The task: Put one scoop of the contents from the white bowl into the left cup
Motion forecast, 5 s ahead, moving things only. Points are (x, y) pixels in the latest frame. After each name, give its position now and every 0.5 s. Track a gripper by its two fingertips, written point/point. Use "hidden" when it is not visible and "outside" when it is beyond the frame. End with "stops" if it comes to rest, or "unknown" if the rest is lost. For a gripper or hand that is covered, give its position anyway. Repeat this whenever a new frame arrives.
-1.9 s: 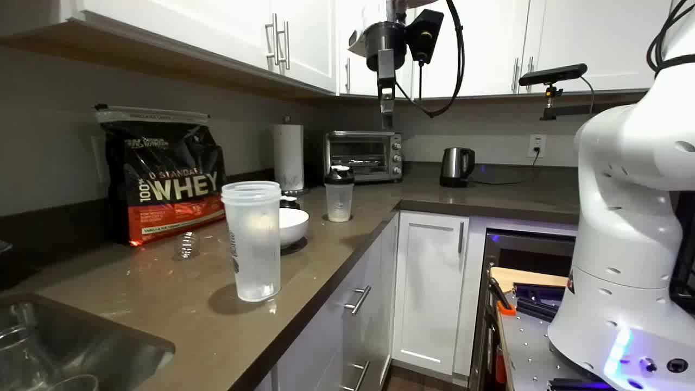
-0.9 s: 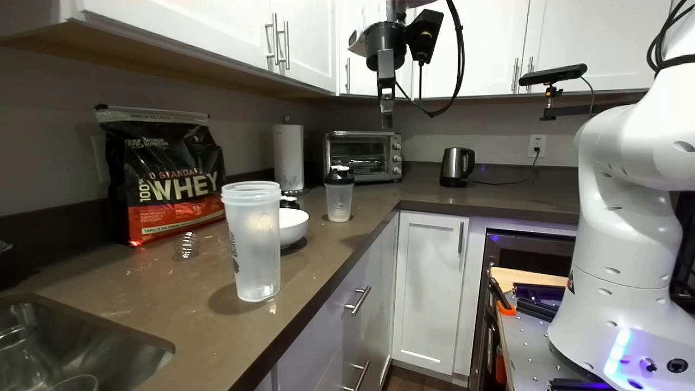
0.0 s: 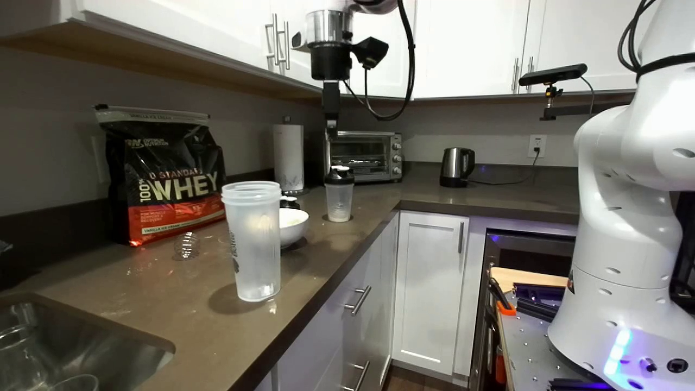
gripper: (332, 137)/(332, 141) (294, 145)/(294, 156) (265, 163)/(266, 179) (256, 175)/(260, 194) (256, 182)/(262, 203) (261, 186)/(267, 206) (270, 185)/(276, 205) (274, 190)/(280, 208) (282, 201)/(285, 209) (285, 201)/(290, 211) (284, 208)/(287, 214)

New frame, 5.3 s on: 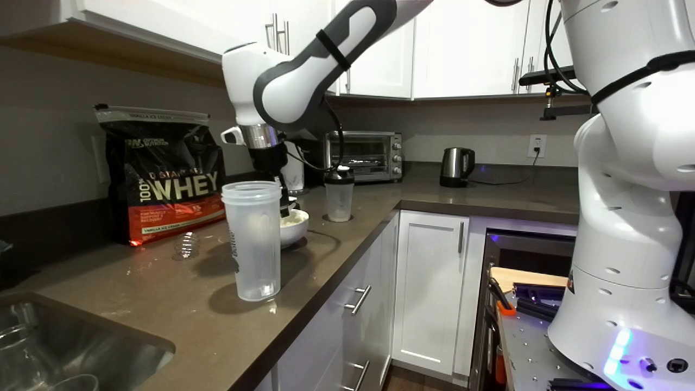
gripper: (282, 208)/(285, 215) (284, 214)/(287, 220) (285, 213)/(288, 218) (285, 214)/(286, 215) (284, 212)/(284, 213) (279, 201)/(279, 202) (278, 195)/(278, 196) (275, 198)/(276, 199) (274, 195)/(275, 196) (276, 193)/(277, 194) (281, 198)/(282, 199)

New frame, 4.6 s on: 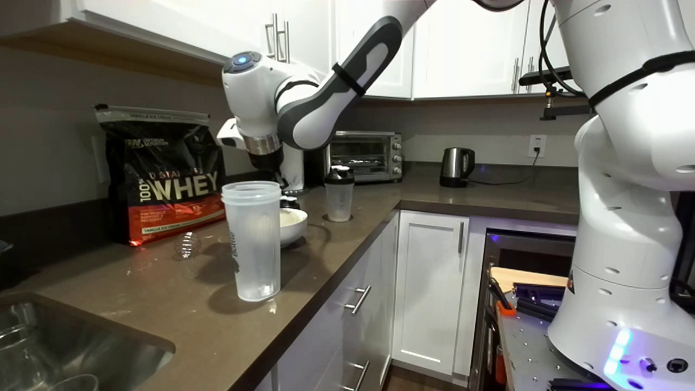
gripper: (276, 193)/(277, 194) (282, 198)/(283, 200) (286, 200)/(287, 201) (289, 209)/(290, 210) (289, 208)/(290, 209) (286, 197)/(287, 198) (281, 193)/(282, 194) (281, 192)/(282, 193) (282, 196)/(283, 197) (281, 196)/(282, 198) (284, 202)/(285, 203)

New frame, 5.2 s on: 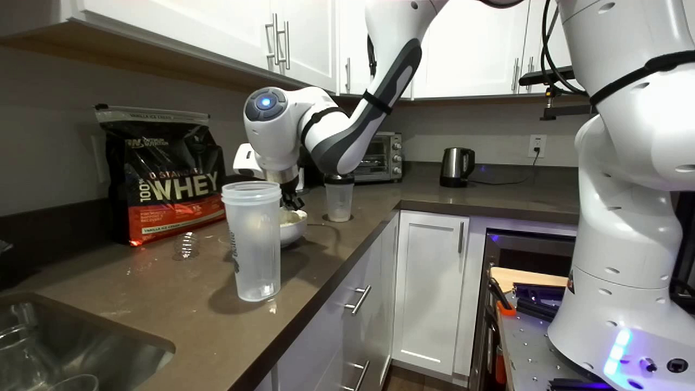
gripper: (287, 205)/(288, 206) (290, 210)/(291, 211) (294, 217)/(295, 218) (295, 218)/(296, 219) (298, 209)/(299, 210) (301, 209)/(302, 210) (298, 213)/(299, 214) stops

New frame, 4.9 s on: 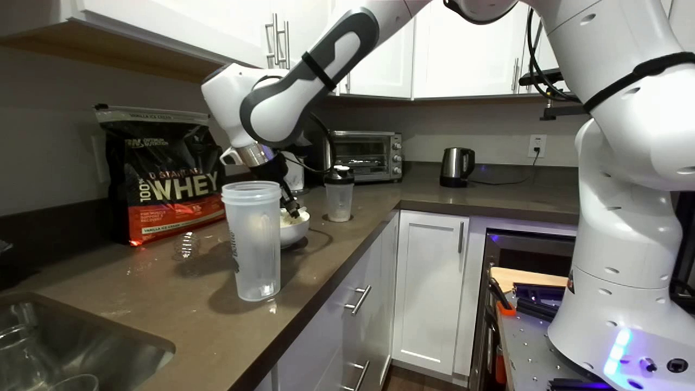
clear plastic scoop: (280, 217) (280, 217) (280, 217) (279, 216) (279, 213) (278, 208) (277, 203) (278, 192) (277, 180) (273, 169) (268, 157)
gripper: (296, 215)/(296, 216) (294, 217)/(294, 218) (293, 215)/(294, 216) (292, 211)/(293, 211) (293, 212)/(293, 213) (291, 204)/(291, 204) (291, 198)/(291, 199) (296, 190)/(296, 190) (292, 179)/(292, 179) (289, 169)/(289, 169) (288, 157)/(288, 157)

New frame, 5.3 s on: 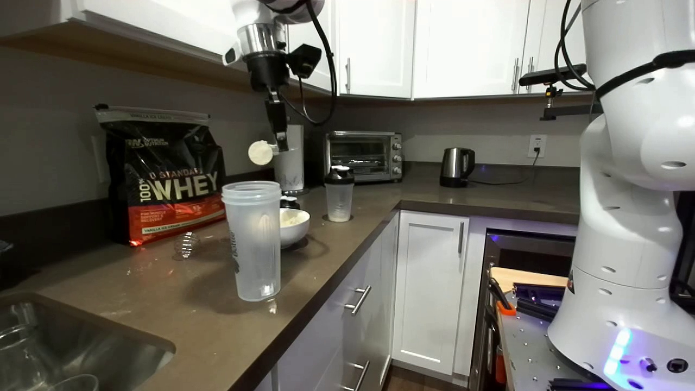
clear plastic scoop: (266, 151) (256, 143) (255, 143) (254, 147) (251, 154) stops
gripper: (284, 152)/(284, 152) (276, 144)/(277, 144) (277, 144)/(277, 144) (277, 148)/(277, 148) (271, 154)/(272, 154) (270, 154)/(270, 154) stops

